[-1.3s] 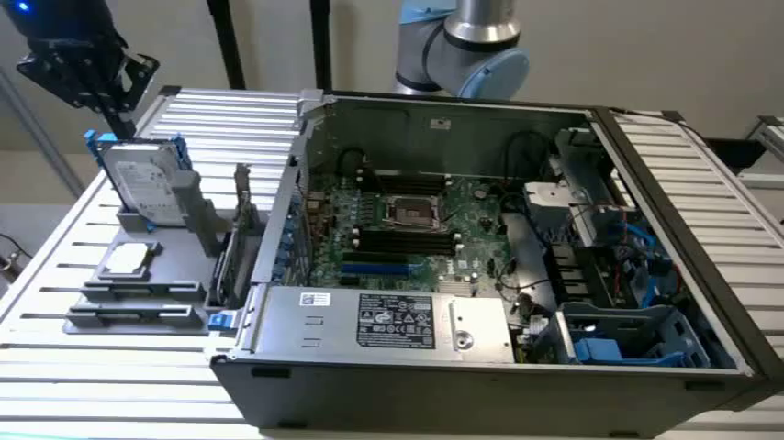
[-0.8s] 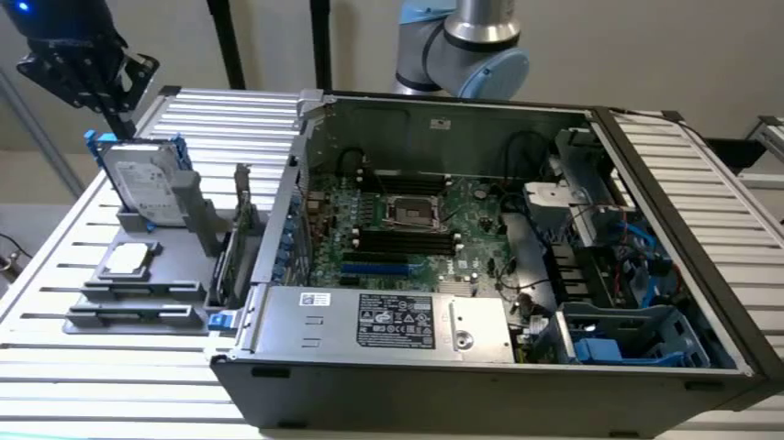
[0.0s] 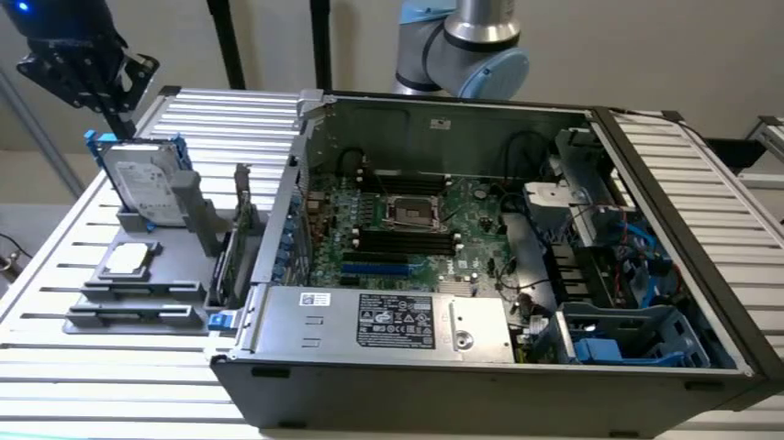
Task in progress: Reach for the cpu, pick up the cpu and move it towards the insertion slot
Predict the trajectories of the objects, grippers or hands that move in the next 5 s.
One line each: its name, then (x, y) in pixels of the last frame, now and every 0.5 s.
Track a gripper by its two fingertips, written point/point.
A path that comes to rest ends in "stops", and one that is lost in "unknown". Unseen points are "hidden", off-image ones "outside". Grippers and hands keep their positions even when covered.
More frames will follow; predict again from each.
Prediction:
gripper: (128, 135)/(127, 135) (128, 135)/(127, 135) (125, 137)/(124, 137) (115, 146)/(115, 146) (99, 154)/(98, 154) (79, 160)/(79, 160) (64, 163)/(64, 163) (64, 163)/(63, 163) (73, 163)/(54, 163) (83, 163)/(44, 162) (93, 164)/(41, 162)

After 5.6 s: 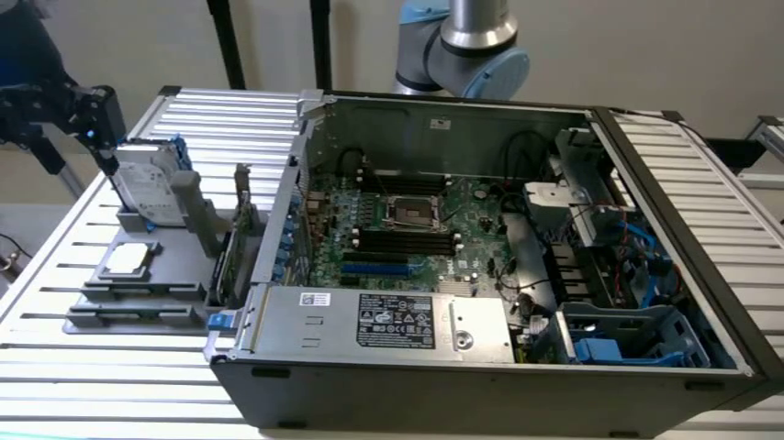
gripper: (112, 171)/(61, 170) (117, 178)/(66, 177) (119, 186)/(69, 185) (120, 194)/(71, 193) (122, 202)/(73, 202) (124, 210)/(75, 210) (126, 218)/(78, 217) (128, 223)/(81, 223) (131, 229)/(84, 228) (134, 234)/(88, 233) (137, 238)/(91, 238)

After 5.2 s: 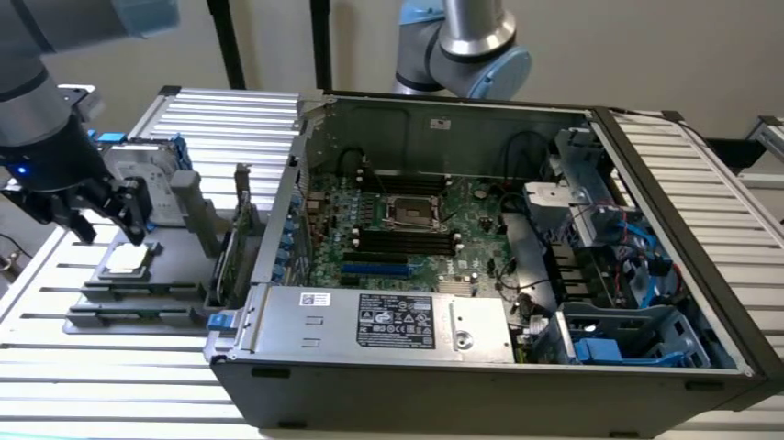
gripper: (138, 240)/(93, 240) (141, 245)/(96, 244) (144, 249)/(100, 249) (147, 253)/(103, 252) (148, 256)/(105, 256) stops

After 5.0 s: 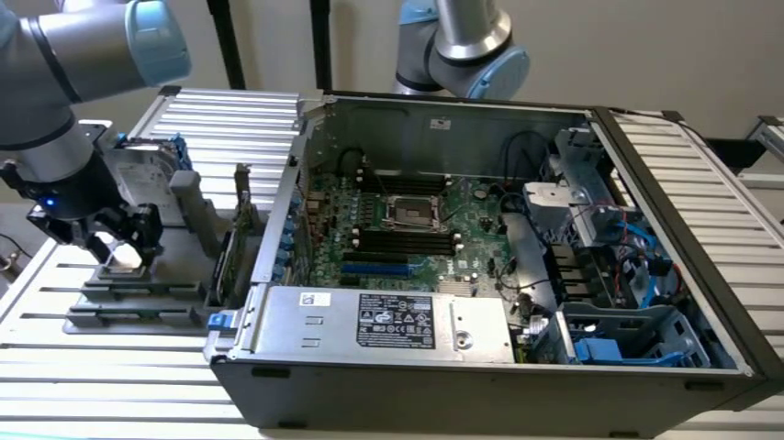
square silver CPU: (127, 258) (127, 258) (127, 258) (126, 255) (122, 251) (115, 240) (107, 229) (104, 216) (106, 202) (109, 188) (115, 173)
gripper: (149, 259)/(107, 258) (149, 259)/(108, 259) (146, 260)/(112, 259) (146, 260)/(112, 259) (141, 252)/(107, 252) (135, 242)/(99, 241) (128, 230)/(91, 230) (125, 218)/(86, 218) (129, 205)/(89, 204) (133, 191)/(92, 190) (140, 176)/(97, 175)

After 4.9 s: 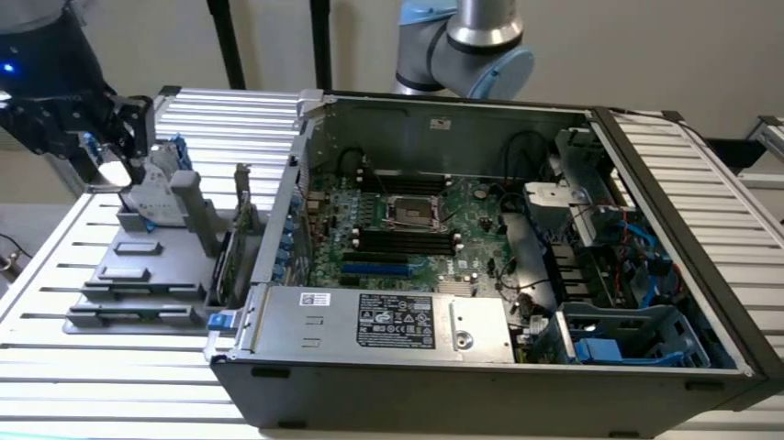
square silver CPU: (113, 176) (125, 159) (138, 145) (151, 131) (169, 124) (191, 119) (214, 116) (238, 116) (260, 114) (281, 111) (303, 109)
gripper: (138, 179)/(95, 178) (149, 163)/(105, 163) (163, 147)/(117, 146) (178, 133)/(131, 131) (198, 126)/(150, 124) (219, 120)/(171, 118) (240, 117)/(193, 115) (264, 117)/(217, 115) (287, 116)/(241, 115) (310, 115)/(264, 113) (328, 112)/(284, 110)

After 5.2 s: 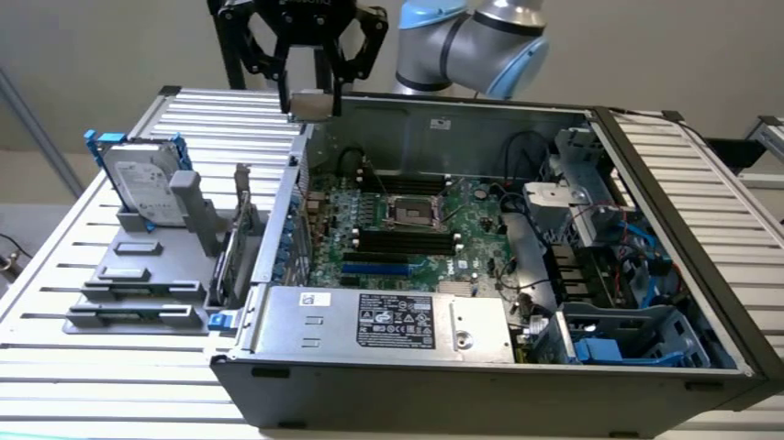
square silver CPU: (311, 108) (323, 98) (335, 91) (351, 88) (371, 91) (390, 93) (407, 95) (415, 99) (422, 103) (429, 109) (431, 112)
gripper: (334, 109)/(290, 108) (344, 101)/(302, 99) (354, 94)/(313, 92) (369, 90)/(330, 88) (389, 92)/(350, 90) (408, 94)/(370, 93) (424, 97)/(386, 95) (432, 101)/(394, 99) (438, 105)/(401, 103) (444, 111)/(408, 108) (447, 115)/(411, 111)

